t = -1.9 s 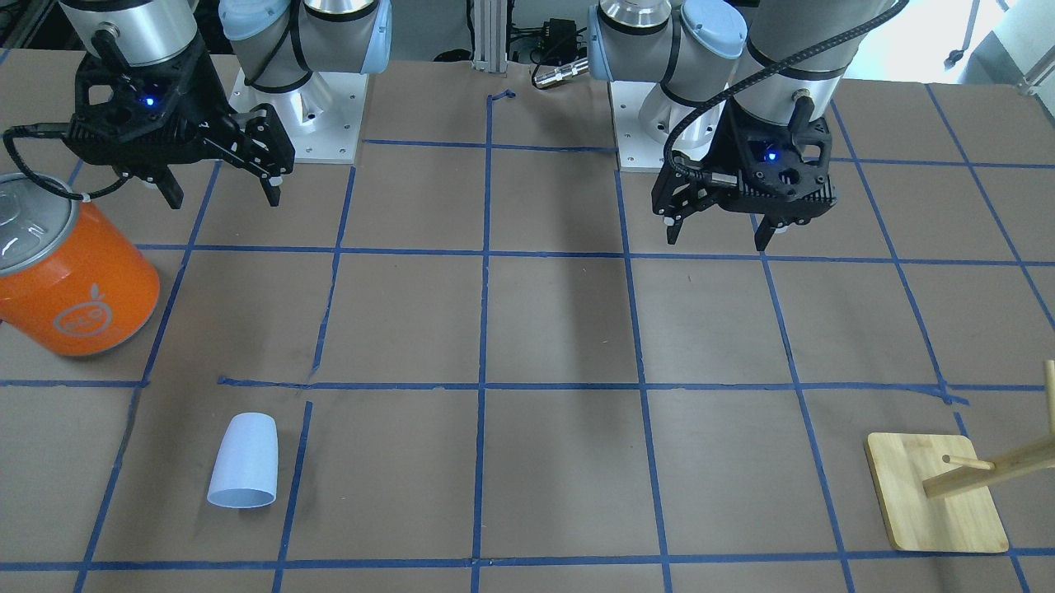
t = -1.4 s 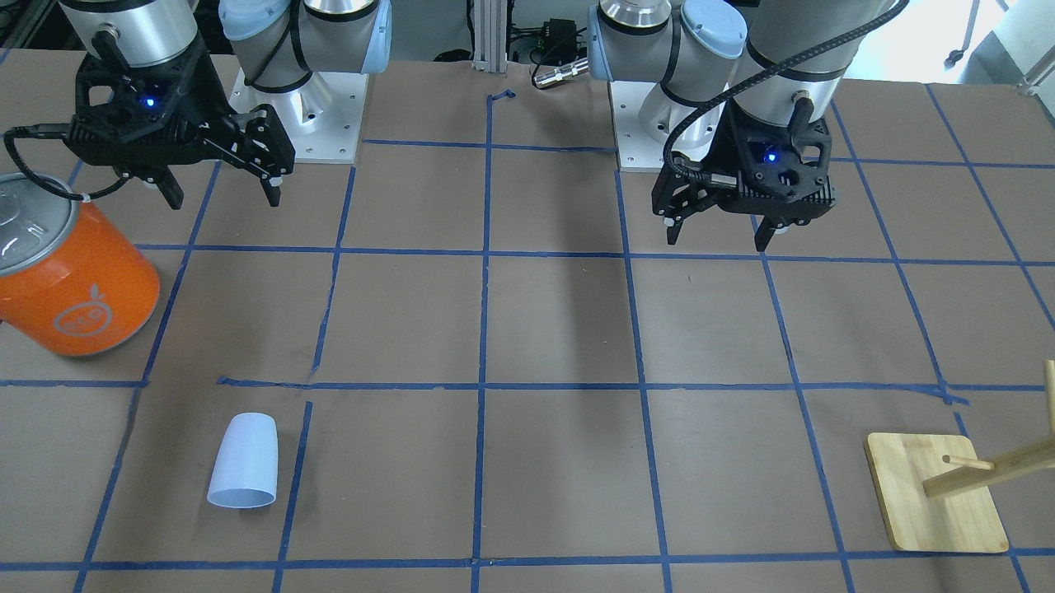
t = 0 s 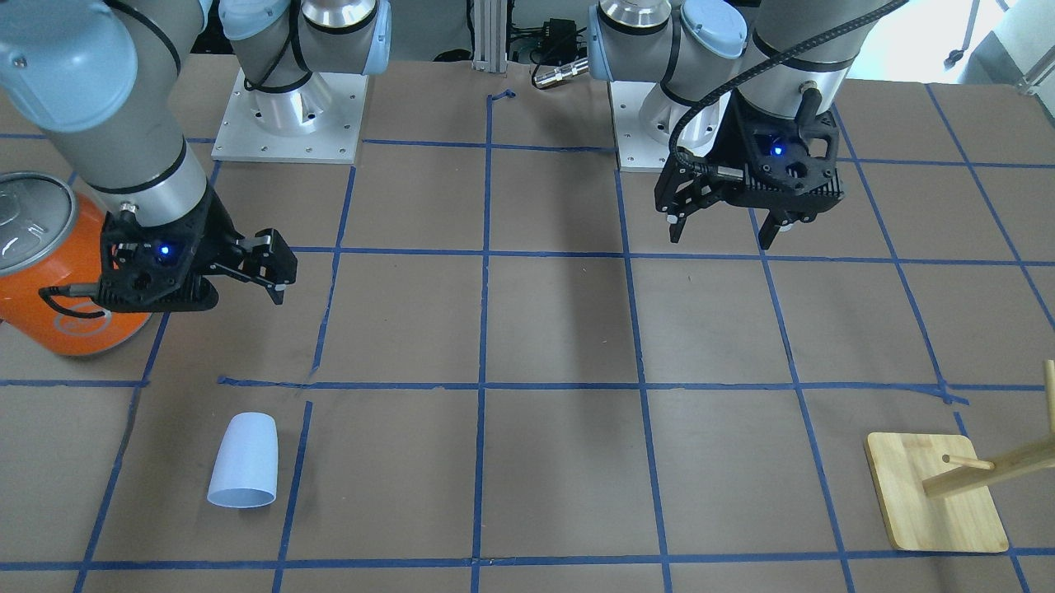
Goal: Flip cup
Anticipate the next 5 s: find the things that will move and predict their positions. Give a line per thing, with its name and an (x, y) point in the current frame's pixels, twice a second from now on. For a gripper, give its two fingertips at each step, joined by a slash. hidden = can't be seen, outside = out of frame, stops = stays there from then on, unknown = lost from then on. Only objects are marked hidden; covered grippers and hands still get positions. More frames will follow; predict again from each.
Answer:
light blue cup: (244, 461) (244, 461) (244, 461) (244, 461) (249, 463) (261, 466) (272, 470) (339, 466) (427, 459) (485, 436) (513, 425)
robot's right gripper: (278, 298)/(196, 301) (278, 387)/(201, 389) (274, 439)/(203, 440) (277, 448)/(209, 448) (275, 467)/(207, 467) (280, 475)/(223, 476) (291, 476)/(232, 479) (370, 471)/(309, 485) (450, 438)/(400, 473) (501, 412)/(480, 460) (543, 406)/(546, 452)

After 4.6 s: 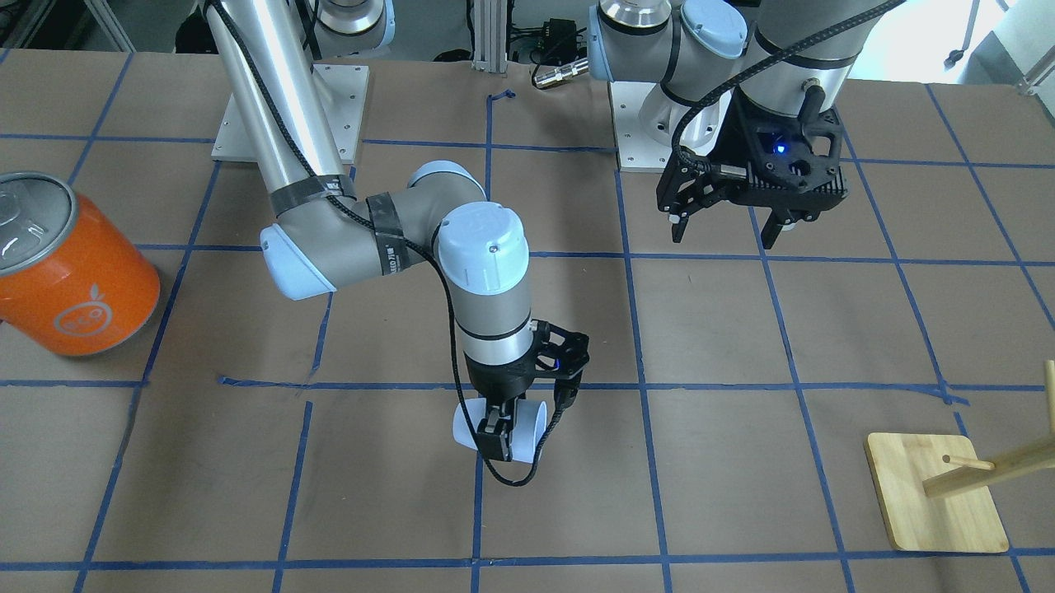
light blue cup: (499, 428) (518, 423) (535, 418) (541, 411) stops
robot's left gripper: (760, 244)/(678, 239) (760, 244)/(679, 239) (760, 244)/(679, 239) (760, 244)/(678, 239) (760, 245)/(678, 240) (760, 245)/(678, 240) (761, 247)/(680, 242) (761, 246)/(680, 241) (733, 271)/(658, 261) (665, 334)/(608, 318) (606, 383)/(564, 366)
robot's right gripper: (519, 407)/(505, 455) (545, 405)/(551, 450) (545, 395)/(547, 440) (551, 387)/(554, 432) (552, 386)/(554, 431) (554, 381)/(557, 432) (564, 370)/(566, 423) (545, 368)/(518, 421) (443, 398)/(376, 437) (298, 381)/(210, 393) (226, 277)/(136, 275)

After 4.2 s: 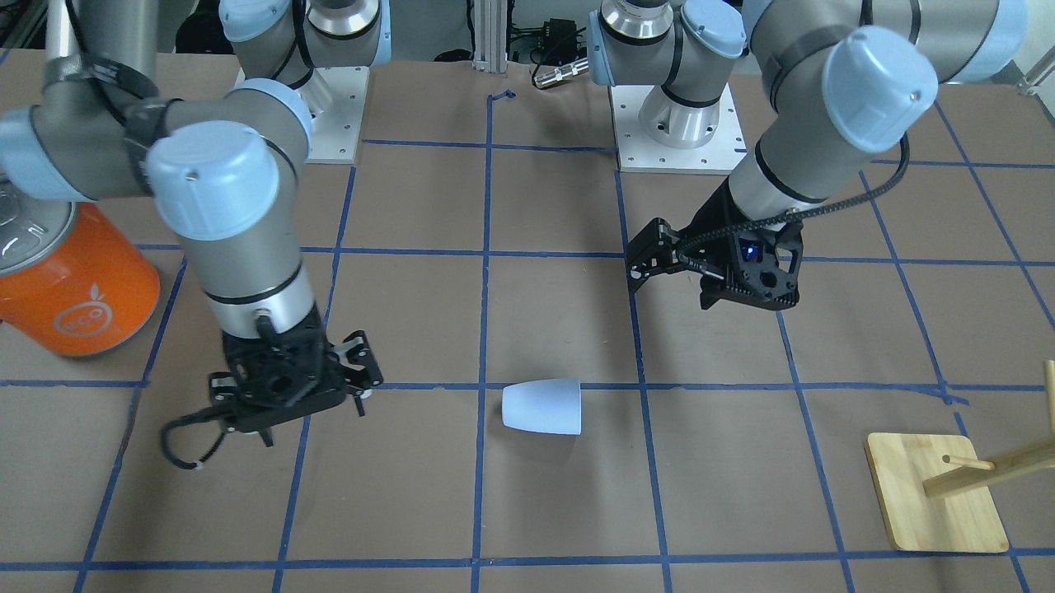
light blue cup: (542, 407) (542, 407) (542, 407) (542, 411) (542, 419) (595, 434) (678, 452) (761, 471) (760, 467) (750, 460) (746, 456)
robot's left gripper: (700, 301)/(634, 287) (634, 355)/(585, 339) (594, 400)/(554, 384) (568, 406)/(537, 393) (546, 418)/(544, 417) (567, 436)/(564, 435) (678, 467)/(675, 466) (745, 473)/(741, 473) (736, 472)/(732, 472) (743, 467)/(727, 466) (792, 432)/(720, 428)
robot's right gripper: (362, 408)/(280, 435) (259, 335)/(170, 339) (218, 251)/(129, 248) (195, 249)/(107, 240) (205, 241)/(117, 234) (243, 227)/(154, 225) (263, 224)/(175, 225) (281, 222)/(195, 226) (283, 218)/(198, 222) stops

